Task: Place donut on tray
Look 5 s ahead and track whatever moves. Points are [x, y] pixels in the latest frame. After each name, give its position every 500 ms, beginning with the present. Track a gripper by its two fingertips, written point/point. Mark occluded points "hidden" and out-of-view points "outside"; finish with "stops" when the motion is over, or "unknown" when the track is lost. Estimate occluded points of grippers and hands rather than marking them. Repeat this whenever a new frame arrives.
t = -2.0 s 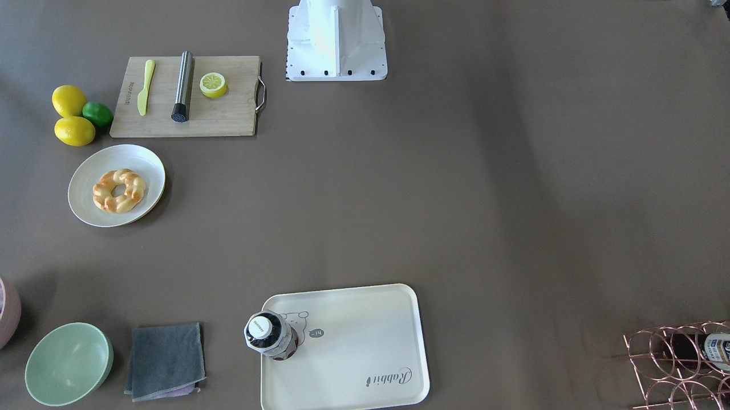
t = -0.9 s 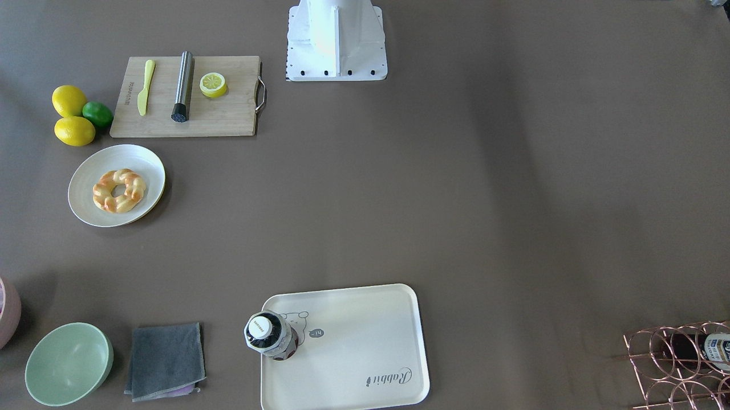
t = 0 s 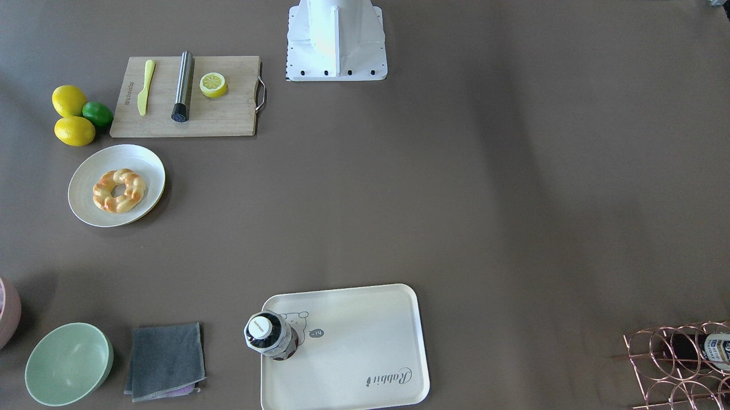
white round plate: [116, 186] [116, 186] [116, 186] [116, 186] [116, 187] [119, 189] [140, 190] [169, 188] [216, 181] [259, 173] [289, 156]
golden braided donut: [119, 190] [119, 190] [119, 190] [119, 190] [118, 192] [121, 194] [143, 195] [171, 194] [217, 188] [259, 179] [289, 163]
robot's left gripper: outside outside/[727, 91] outside/[728, 91] outside/[729, 92] outside/[728, 92] outside/[728, 92] outside/[726, 95] [719, 119]/[681, 115] [618, 149]/[583, 142] [506, 155]/[471, 151] [430, 146]/[394, 144]
robot's right gripper: outside [35, 178]/outside [74, 190]/[38, 193] [81, 191]/[49, 193] [80, 192]/[60, 194] [74, 193]/[71, 194] [91, 189]/[89, 189] [125, 194]/[123, 194] [156, 186]/[154, 186] [217, 172]/[215, 173] [248, 152]/[246, 152]

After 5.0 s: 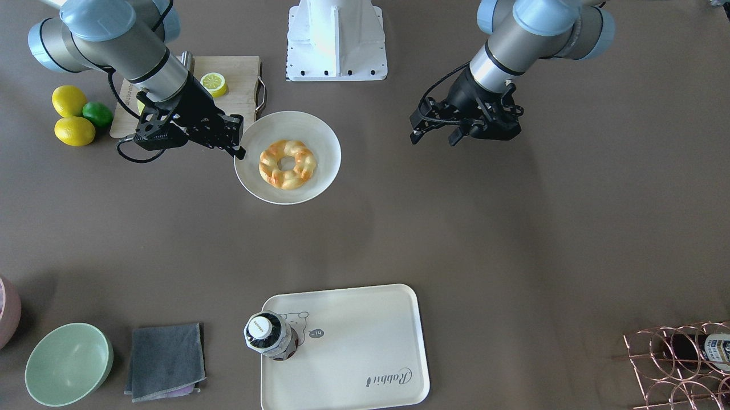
white round plate: [287, 157] [304, 145] [322, 139] [334, 137] [336, 139] [341, 142] [342, 146] [354, 178] [390, 270] [388, 323] [373, 347]
golden braided donut: [287, 164] [304, 152] [322, 145] [333, 143] [335, 146] [340, 149] [341, 154] [351, 185] [384, 276] [383, 329] [368, 354]
robot's left gripper: [436, 146]/[400, 145] [407, 142]/[371, 141] [397, 141]/[364, 139] [397, 141]/[368, 140] [390, 141]/[370, 140] [380, 141]/[378, 141] [380, 141]/[378, 141] [388, 155]/[386, 155] [423, 233]/[421, 234] [425, 300]/[424, 301] [397, 312]/[396, 313]
robot's right gripper: [246, 153]/[244, 154] [264, 141]/[262, 141] [285, 135]/[283, 135] [287, 137]/[285, 137] [290, 138]/[289, 138] [293, 138]/[292, 138] [298, 137]/[287, 137] [289, 144]/[252, 145] [233, 155]/[194, 155] [165, 160]/[123, 161] [129, 167]/[87, 170]

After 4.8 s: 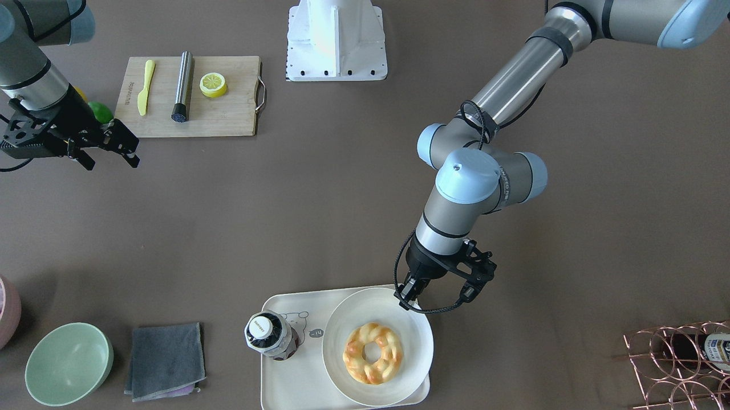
white round plate: [378, 346] [364, 349] stops
golden braided donut: [373, 353] [359, 356] stops
robot's left gripper: [408, 310]/[407, 311] [390, 313]/[388, 315] [389, 313]/[388, 314] [400, 305]/[389, 317] [416, 266]/[387, 289] [512, 195]/[472, 206] [675, 146]/[625, 140] outside/[721, 98] outside stops
robot's right gripper: [136, 164]/[94, 166] [124, 169]/[82, 171] [123, 170]/[81, 172] [123, 170]/[81, 172] [105, 171]/[63, 174] [50, 184]/[5, 189] outside outside outside stops

